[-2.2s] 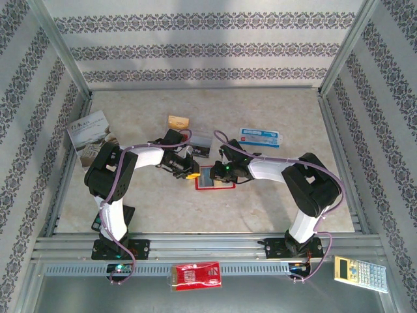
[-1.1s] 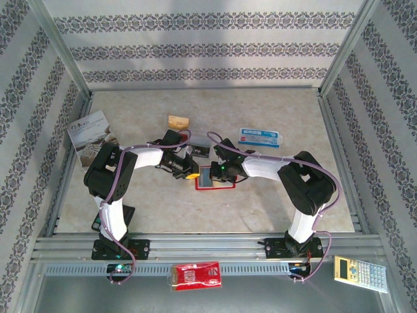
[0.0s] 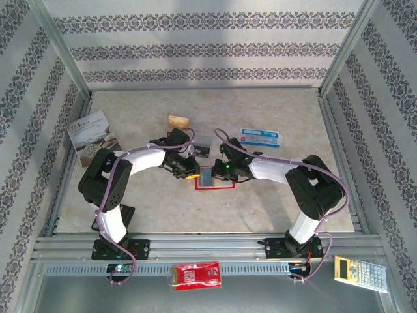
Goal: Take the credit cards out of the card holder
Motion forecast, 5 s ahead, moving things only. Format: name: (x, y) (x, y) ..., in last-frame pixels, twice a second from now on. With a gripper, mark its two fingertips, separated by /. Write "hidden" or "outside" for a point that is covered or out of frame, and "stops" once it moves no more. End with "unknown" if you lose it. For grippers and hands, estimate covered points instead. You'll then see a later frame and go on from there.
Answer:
blue credit card: (206, 177) (207, 177) (207, 177) (207, 177) (209, 177) (211, 176) (215, 173) (219, 168) (215, 161) (200, 150) (193, 144)
robot's left gripper: (199, 176)/(201, 175) (201, 179)/(202, 178) (201, 179)/(202, 179) (201, 179)/(202, 179) (200, 179)/(202, 178) (200, 179)/(202, 178) (200, 179)/(202, 178) (198, 177)/(200, 176) (177, 162)/(187, 157) (178, 157)/(188, 148) (188, 144)/(190, 141)
robot's right gripper: (211, 175)/(211, 175) (211, 177)/(213, 178) (210, 177)/(212, 178) (211, 178)/(211, 178) (214, 176)/(214, 176) (215, 176)/(217, 177) (214, 176)/(215, 177) (222, 172)/(222, 172) (219, 160)/(219, 160) (201, 146)/(201, 146) (193, 144)/(193, 144)

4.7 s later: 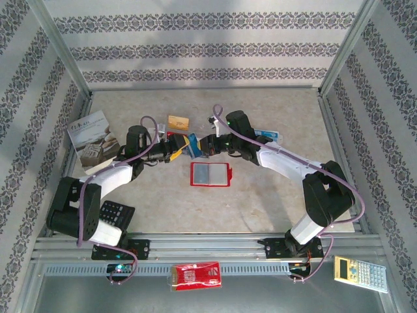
blue credit card: (194, 145) (192, 144) (189, 142) (187, 140) (185, 135) (178, 137) (174, 140) (175, 143) stops
robot's left gripper: (183, 151)/(190, 143) (189, 141)/(189, 140) (188, 139)/(188, 139) (185, 138)/(185, 138) (158, 153)/(168, 143) (142, 160)/(156, 147) (141, 161)/(155, 148) (141, 162)/(155, 149) stops
robot's right gripper: (196, 145)/(197, 145) (194, 143)/(194, 143) (190, 145)/(193, 147) (190, 145)/(190, 145) (189, 136)/(189, 136) (179, 137)/(179, 137) (177, 141)/(177, 141) (177, 142)/(177, 142) (177, 143)/(178, 140) (177, 142)/(179, 139) (188, 141)/(196, 135)

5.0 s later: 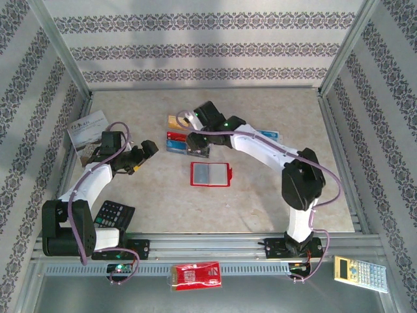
robot's left gripper: (145, 162)/(159, 150) (152, 163)/(167, 152) (156, 164)/(171, 154) (160, 167)/(174, 157) (166, 175)/(179, 165) (189, 178)/(193, 175) (198, 177)/(200, 176) (200, 177)/(202, 176) (200, 178)/(203, 176) (207, 177)/(211, 175) (213, 180)/(219, 177)
robot's right gripper: (188, 142)/(196, 136) (199, 171)/(215, 169) (196, 172)/(212, 171) (198, 175)/(212, 173) (203, 174)/(213, 173) (206, 174)/(213, 173) (206, 173)/(213, 173) (206, 173)/(213, 173) (214, 168)/(220, 169) (222, 167)/(229, 168) (231, 160)/(237, 162)

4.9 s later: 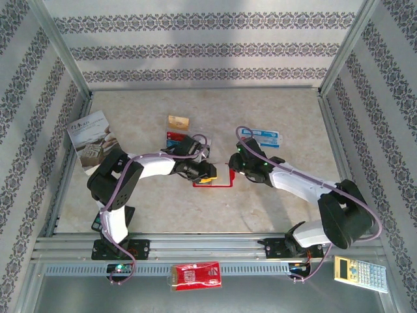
robot's left gripper: (213, 180)/(218, 178) (203, 169)/(210, 167) (199, 171)/(203, 171) (198, 174)/(201, 174) (198, 175)/(200, 174) (199, 174)/(200, 174) (199, 174)/(200, 174) (198, 174)/(200, 174) (200, 174)/(203, 173) stops
robot's right gripper: (230, 162)/(237, 164) (225, 158)/(231, 160) (213, 163)/(216, 164) (211, 169)/(213, 170) (208, 169)/(210, 170) (209, 171)/(210, 172) (209, 171)/(210, 172) (212, 170)/(212, 170) (215, 168)/(215, 168) (214, 169)/(217, 170) (213, 172)/(216, 174)

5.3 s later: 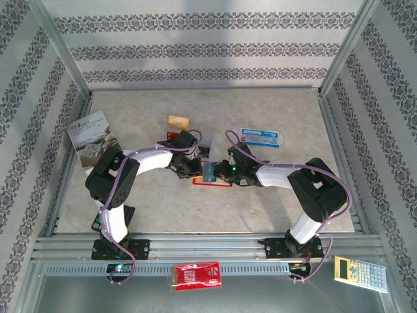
blue credit card: (210, 172) (212, 171) (220, 162) (207, 154) (183, 144) (176, 143) stops
robot's left gripper: (202, 176)/(203, 176) (201, 176)/(204, 175) (185, 161)/(193, 158) (147, 161)/(162, 151) (135, 168)/(150, 154) (135, 168)/(151, 155) (136, 168)/(152, 155) (136, 168)/(152, 155) (136, 169)/(152, 156) (140, 169)/(154, 156) (156, 166)/(170, 157)
robot's right gripper: (212, 174)/(214, 176) (214, 173)/(214, 173) (223, 165)/(223, 165) (215, 156)/(215, 155) (186, 146)/(186, 146) (179, 143)/(179, 143) (175, 141)/(175, 141) (177, 144)/(177, 144) (176, 143)/(177, 140) (179, 144)/(183, 138) (203, 163)/(217, 161)

